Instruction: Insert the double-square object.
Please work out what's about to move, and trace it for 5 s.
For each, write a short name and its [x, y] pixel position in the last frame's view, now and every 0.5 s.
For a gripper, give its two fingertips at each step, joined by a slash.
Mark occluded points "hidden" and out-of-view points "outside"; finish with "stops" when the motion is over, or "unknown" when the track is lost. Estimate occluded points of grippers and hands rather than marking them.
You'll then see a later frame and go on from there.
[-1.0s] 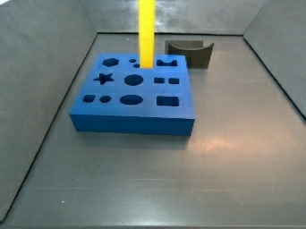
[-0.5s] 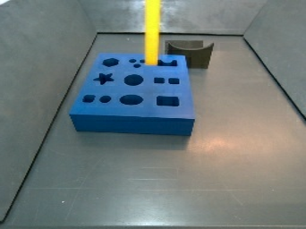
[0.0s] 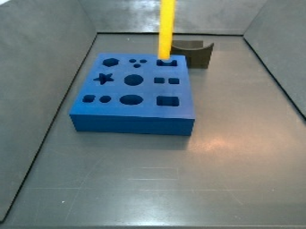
yellow double-square peg: [167, 10] [171, 18] [170, 30] [170, 32] [170, 32] [175, 36] [173, 41] [172, 42] [171, 43] [169, 48] [170, 60]
gripper: outside outside [180, 8]/[164, 4] [176, 10]/[167, 4] [173, 11]/[170, 4] [178, 16]/[179, 9] [173, 20]/[174, 13] [173, 22]/[173, 15] [171, 25]/[171, 17] [170, 27]/[170, 20] [170, 45]/[170, 37]

